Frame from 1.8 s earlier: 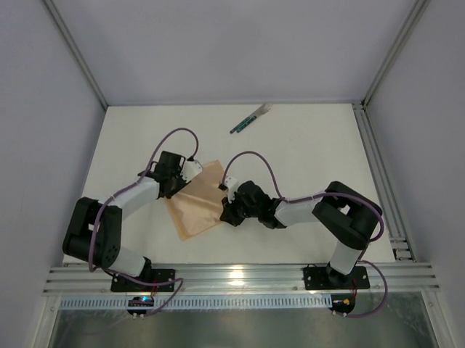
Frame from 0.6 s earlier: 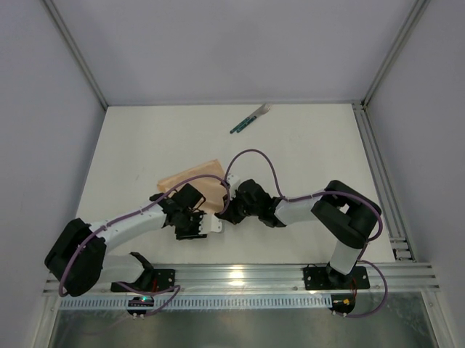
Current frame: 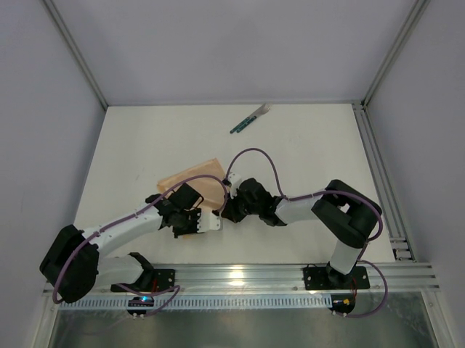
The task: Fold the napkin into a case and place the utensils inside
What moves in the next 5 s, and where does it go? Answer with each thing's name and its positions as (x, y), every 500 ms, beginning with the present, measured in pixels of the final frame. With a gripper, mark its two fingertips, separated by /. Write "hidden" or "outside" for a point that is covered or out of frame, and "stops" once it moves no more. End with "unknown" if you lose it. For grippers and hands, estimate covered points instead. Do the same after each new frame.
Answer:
robot's left gripper: (189, 231)/(189, 231) (187, 231)/(187, 231) (182, 234)/(182, 234) (180, 233)/(180, 233) (176, 231)/(176, 231) (175, 237)/(175, 237) (175, 236)/(175, 236) (175, 235)/(175, 235) (174, 234)/(174, 234) stops
robot's right gripper: (222, 215)/(222, 214) (219, 217)/(222, 214) (223, 188)/(229, 185) (230, 192)/(232, 191) (230, 190)/(230, 190) (228, 191)/(230, 190) (231, 201)/(242, 196) (229, 212)/(239, 207) (225, 215)/(234, 209) (228, 212)/(231, 211) (224, 216)/(231, 213)

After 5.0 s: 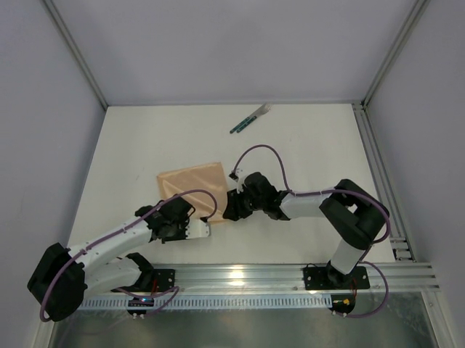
robot's left gripper: (172, 232)/(172, 232) (169, 234)/(169, 234) (169, 234)/(169, 234) (169, 234)/(169, 234) (172, 221)/(173, 236) (199, 209)/(202, 235) (206, 203)/(211, 224) (196, 209)/(198, 216) (186, 212)/(188, 218) (183, 216)/(183, 216) (185, 215)/(185, 215)
robot's right gripper: (224, 216)/(231, 212) (226, 219)/(233, 217) (223, 221)/(229, 220) (222, 220)/(224, 220) (225, 221)/(226, 221) (225, 219)/(225, 219) (221, 213)/(221, 213) (222, 214)/(222, 214) (222, 214)/(223, 214) (223, 214)/(223, 214) (228, 216)/(237, 217)

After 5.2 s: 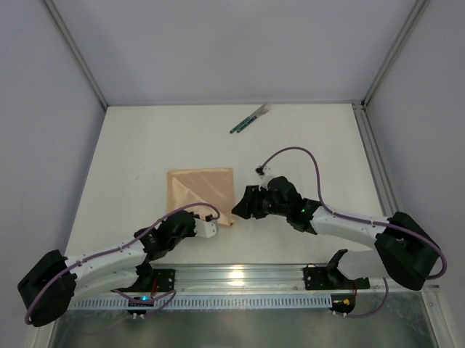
peach cloth napkin: (201, 196) (201, 198) (201, 199) (203, 199) (204, 200) (204, 200) (200, 202) (184, 207) (147, 210) (124, 208) (159, 209)
robot's left gripper: (185, 214)/(185, 214) (184, 213)/(184, 213) (184, 214)/(184, 214) (185, 215)/(185, 215) (183, 220)/(183, 220) (178, 216)/(179, 219) (171, 207)/(171, 207) (155, 186)/(155, 186) (117, 180)/(117, 180) (98, 174)/(98, 174) (153, 167)/(153, 167)
robot's right gripper: (233, 211)/(242, 209) (233, 237)/(238, 221) (224, 234)/(228, 217) (225, 225)/(227, 217) (226, 218)/(226, 218) (226, 219)/(226, 219) (218, 220)/(218, 220) (197, 219)/(197, 219) (160, 225)/(160, 225) (126, 223)/(126, 223) (175, 215)/(175, 215)

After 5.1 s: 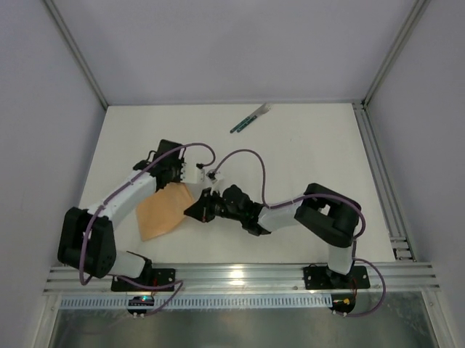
peach cloth napkin: (165, 209) (187, 210) (202, 210) (203, 208) (203, 208) (203, 208) (203, 208) (207, 209) (211, 211) stops
robot's left gripper: (162, 167)/(162, 167) (205, 174)/(205, 174) (213, 152)/(211, 159) (192, 141)/(195, 151) (151, 169)/(162, 178) (154, 177)/(163, 183) (165, 183)/(167, 184) (171, 178)/(177, 182) (191, 193)/(198, 211) (185, 231)/(183, 252) (187, 229)/(187, 234)
robot's right gripper: (184, 213)/(184, 213) (219, 216)/(219, 216) (228, 227)/(228, 227) (223, 225)/(235, 225) (243, 211)/(258, 209) (231, 186)/(241, 185) (228, 182)/(230, 182) (236, 187)/(236, 187) (243, 193)/(248, 193) (244, 189)/(253, 186) (247, 198)/(253, 188)

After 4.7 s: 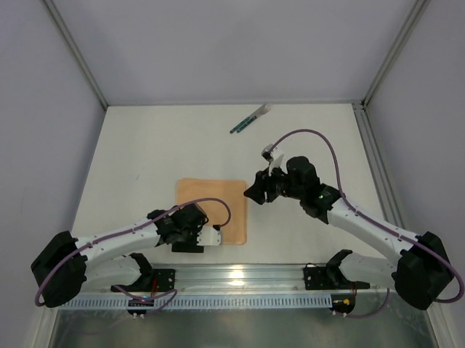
robot's left gripper: (185, 226)/(184, 245) (187, 230)/(187, 230) (187, 230)/(187, 230) (187, 231)/(187, 231) (187, 231)/(187, 231) (186, 239)/(186, 239) (184, 237)/(184, 237) (184, 228)/(184, 228) (186, 219)/(186, 227) (199, 214)/(197, 235) (204, 221)/(204, 229)
robot's right gripper: (245, 193)/(252, 187) (253, 214)/(256, 201) (248, 258)/(245, 243) (239, 248)/(238, 233) (239, 244)/(239, 241) (237, 249)/(237, 249) (240, 235)/(240, 235) (238, 233)/(238, 233) (238, 230)/(238, 230) stops

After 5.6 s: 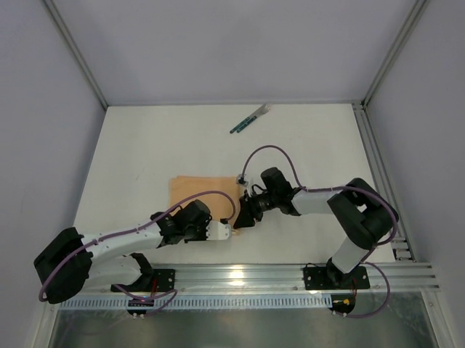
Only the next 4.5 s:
peach cloth napkin: (205, 206) (204, 210) (204, 211) (202, 212) (200, 212) (203, 211) (206, 212) (209, 215) (211, 219) (211, 220)
robot's left gripper: (199, 229)/(199, 229) (199, 231)/(199, 231) (199, 233)/(199, 233) (198, 234)/(198, 234) (194, 233)/(194, 233) (185, 228)/(185, 231) (178, 229)/(178, 234) (174, 239)/(174, 239) (178, 233)/(178, 234) (183, 225)/(182, 236)
robot's right gripper: (234, 226)/(236, 221) (240, 241)/(242, 225) (237, 247)/(240, 228) (227, 246)/(228, 230) (226, 235)/(226, 234) (231, 236)/(231, 236) (231, 240)/(231, 239) (232, 252)/(232, 252) (236, 244)/(236, 244) (236, 240)/(236, 240)

